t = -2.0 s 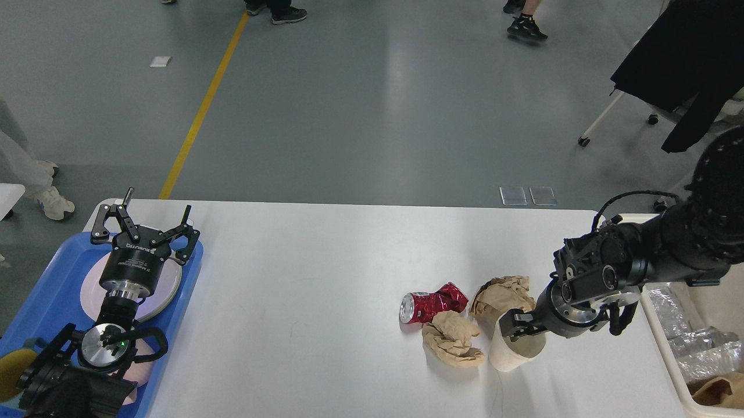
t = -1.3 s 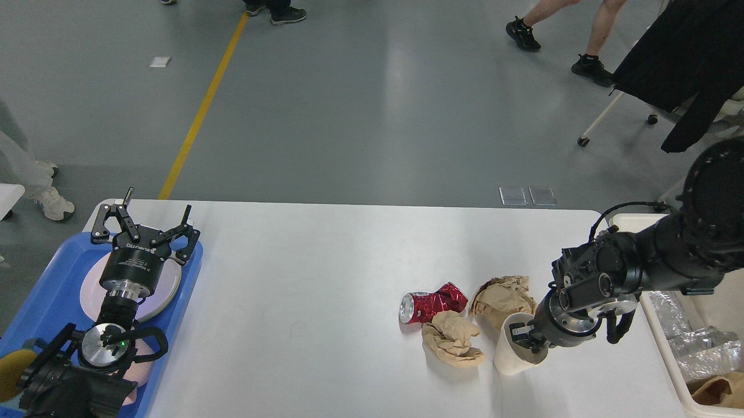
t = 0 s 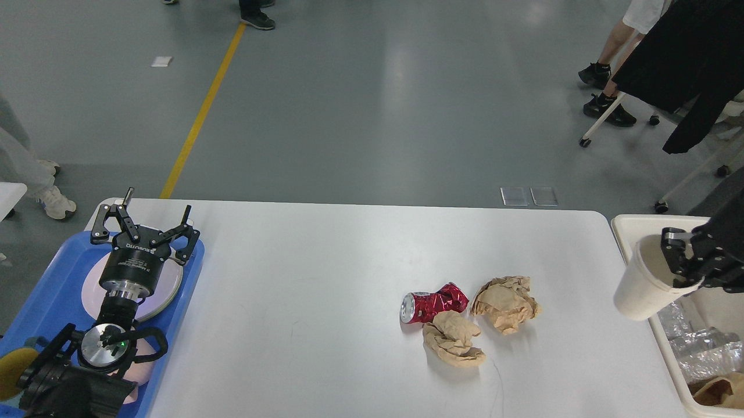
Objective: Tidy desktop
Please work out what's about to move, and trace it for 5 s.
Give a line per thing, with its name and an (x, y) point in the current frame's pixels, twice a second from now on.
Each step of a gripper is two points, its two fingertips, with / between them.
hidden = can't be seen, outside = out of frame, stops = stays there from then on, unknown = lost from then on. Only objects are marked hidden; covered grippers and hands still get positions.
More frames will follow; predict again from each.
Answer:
white paper cup: (651, 279) (695, 314) (719, 355) (713, 371) (701, 376) (699, 379) (701, 382) stops
robot's right gripper: (687, 291)/(687, 291) outside outside (734, 381)/(734, 381) (703, 363)/outside (701, 355)/outside (719, 317)/outside (643, 246)/(716, 243) (564, 263)/(632, 251) (524, 269)/(578, 265) (503, 297)/(550, 297)

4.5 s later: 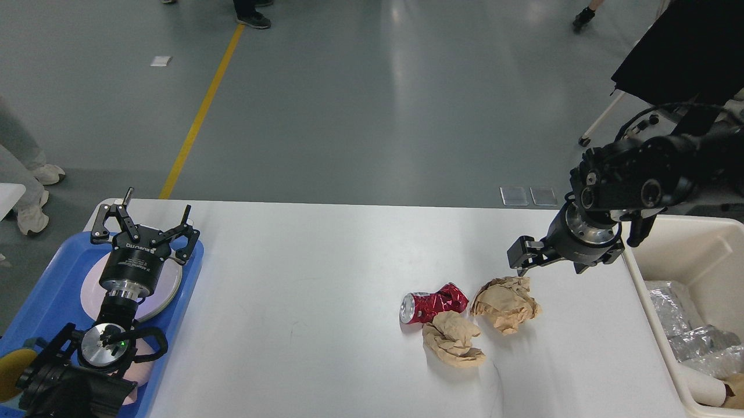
crumpled brown paper: (505, 303) (503, 305) (502, 307) (501, 313) (510, 315) (559, 304) (643, 288) (711, 305) (728, 347) (722, 370) (717, 371)
robot's right gripper: (521, 272)/(574, 269) (501, 297)/(548, 298) (484, 298)/(526, 301) (500, 307)/(500, 307) (505, 306)/(505, 306) (557, 279)/(557, 279) (620, 263)/(620, 263) outside outside (711, 356)/(740, 372) (702, 349)/outside

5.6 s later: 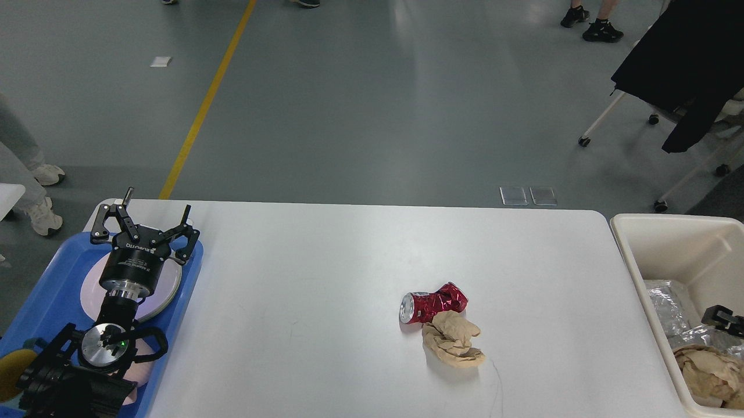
crumpled brown paper: (453, 339) (453, 339) (453, 339) (453, 339) (453, 339) (454, 341) (457, 350) (466, 362) (489, 356) (535, 310) (619, 264)
robot's right gripper: (721, 329)/outside (613, 226)/(681, 212) (532, 255)/(598, 242) (540, 267)/(609, 262) (441, 313)/(493, 310) (427, 337)/(473, 329) (438, 352)/(465, 346) (463, 356)/(463, 356) (483, 348)/(483, 348) (521, 291)/(521, 291) (605, 245)/(605, 245)

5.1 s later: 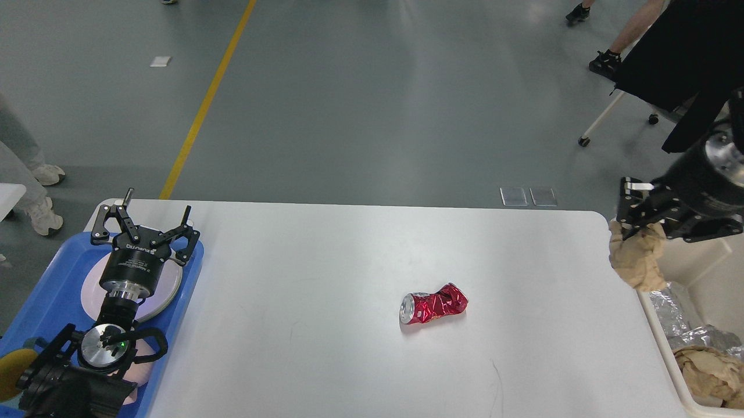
crumpled brown paper: (637, 254) (721, 284) (729, 320) (721, 339) (714, 358) (707, 353) (687, 339) (698, 361) (701, 367) stops
robot's right gripper: (632, 239)/(632, 239) outside (714, 323)/(714, 323) (712, 351)/(712, 351) (702, 342)/outside (712, 339)/outside (724, 311)/outside (717, 255)/outside (617, 231)/(686, 222) (562, 239)/(633, 232) (474, 267)/(521, 297)

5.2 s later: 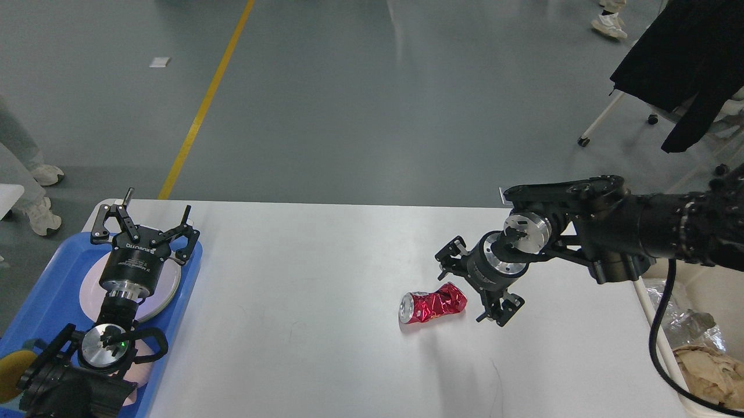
crushed red can: (434, 304) (434, 304) (433, 305) (432, 308) (442, 302) (490, 290) (557, 299) (617, 298) (664, 316) (712, 334) (719, 344)
robot's right gripper: (445, 280)/(482, 316) (422, 286)/(449, 324) (429, 292)/(448, 322) (434, 309)/(434, 309) (437, 295)/(437, 295) (495, 280)/(495, 280) (588, 291)/(588, 291) (614, 283)/(614, 283) (741, 289)/(741, 289) outside (726, 348)/(726, 348)

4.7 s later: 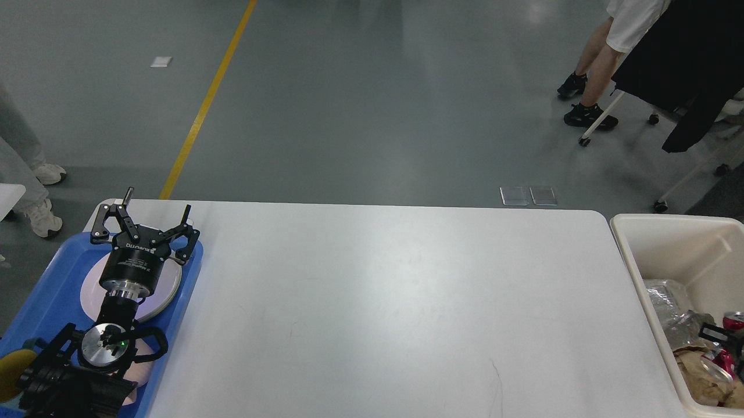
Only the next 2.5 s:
crushed red can: (731, 341) (711, 344) (693, 345) hidden hidden hidden
robot's right gripper: (732, 339)/(732, 339) (703, 347)/outside (706, 328)/outside (716, 236)/(718, 281) (659, 160)/(621, 196) (634, 174)/(588, 202)

